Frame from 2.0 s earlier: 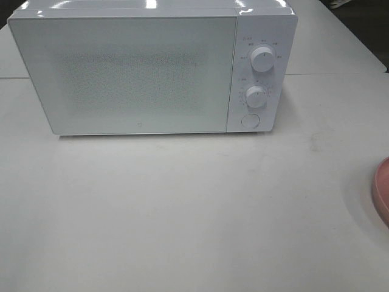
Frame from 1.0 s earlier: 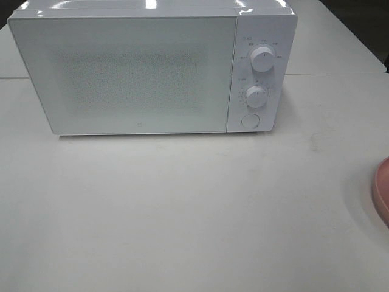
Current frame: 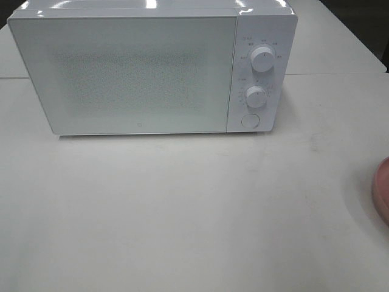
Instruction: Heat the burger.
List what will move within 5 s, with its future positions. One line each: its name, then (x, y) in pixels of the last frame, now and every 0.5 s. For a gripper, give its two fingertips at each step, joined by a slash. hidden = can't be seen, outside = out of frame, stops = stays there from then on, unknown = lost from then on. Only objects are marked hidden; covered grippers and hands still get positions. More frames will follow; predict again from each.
robot gripper: outside (354, 86)/(359, 83) (331, 94)/(336, 90) (327, 92)/(332, 88) (303, 102)/(307, 98) (275, 114)/(280, 111) (258, 118)/(263, 116) (248, 118)/(253, 116) (255, 114)/(259, 113) (266, 116)/(268, 119) (269, 124)/(271, 128)

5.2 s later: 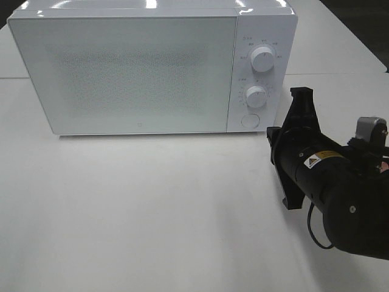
white microwave door: (132, 76) (132, 76) (132, 76) (132, 76) (132, 76) (132, 76) (132, 79) (121, 97) (100, 123) (89, 131) (89, 131)
robot gripper: (269, 129)/(270, 133) (262, 132)/(264, 136) (255, 124)/(257, 128) (252, 121)/(253, 124) (250, 120)/(252, 124) (248, 119)/(250, 123) (247, 118)/(249, 122) (247, 117)/(249, 121) stops

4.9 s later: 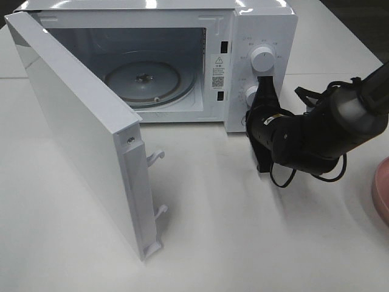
robot gripper: (249, 114)/(250, 118) (245, 120)/(248, 124) (263, 137)/(266, 140) (295, 162)/(298, 164) (326, 187)/(331, 188) (335, 196)/(350, 193) (343, 206)/(370, 198) (352, 216)/(388, 203) (349, 218)/(388, 204) (350, 221)/(388, 207) (373, 217)/(384, 209)

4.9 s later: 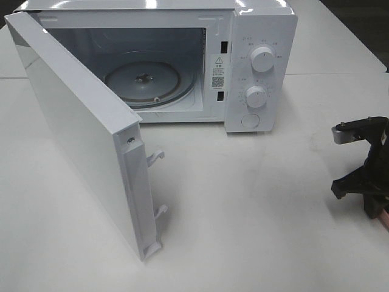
pink plate: (386, 192) (388, 192) hidden hidden hidden hidden hidden (388, 172) (388, 174) (377, 178) (346, 175)
burger: hidden hidden hidden hidden hidden hidden hidden hidden hidden (387, 140) (363, 137)
robot gripper: (371, 217)/(384, 208) (380, 218)/(387, 211) (388, 216)/(388, 210) (388, 214)/(388, 208) (388, 212)/(388, 207) (388, 215)/(388, 209) (388, 209)/(388, 202) (388, 205)/(388, 196) (388, 207)/(388, 197) (388, 211)/(388, 201) (377, 203)/(378, 193)

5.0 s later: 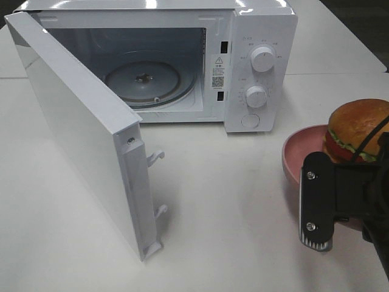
pink plate: (346, 175) (314, 166) (281, 157) (256, 157) (236, 163) (229, 156) (211, 136) (192, 128) (178, 114) (169, 110) (158, 103)
burger: (363, 137) (324, 129) (286, 120) (255, 119) (229, 123) (222, 119) (203, 102) (181, 96) (172, 83) (161, 82) (150, 77)
robot gripper: (377, 203)/(378, 193) (351, 191)/(352, 181) (325, 178)/(327, 169) (307, 176)/(309, 166) (294, 179)/(297, 170) (286, 170)/(288, 161) (261, 149)/(264, 140) (237, 139)/(239, 130) (219, 123)/(221, 115) (207, 118)/(210, 111) (192, 110)/(195, 103)

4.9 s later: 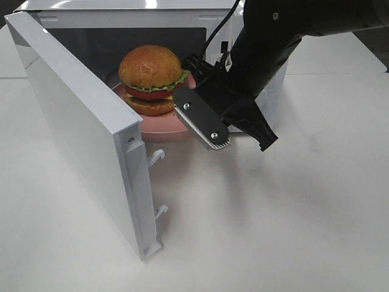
pink plate: (160, 105) (149, 95) (141, 87) (140, 83) (139, 78) (137, 74) (138, 76) (138, 77) stops
burger: (152, 80) (142, 68) (140, 62) (139, 59) (139, 55) (138, 52) (139, 53) (140, 54) stops
robot gripper: (195, 112)/(198, 105) (181, 102)/(184, 95) (171, 95)/(173, 88) (167, 91)/(170, 84) (164, 88)/(166, 81) (160, 84)/(162, 77) (161, 95)/(161, 74) (161, 105)/(159, 72) (168, 115)/(164, 68) (179, 118)/(175, 61) (194, 120)/(194, 56)

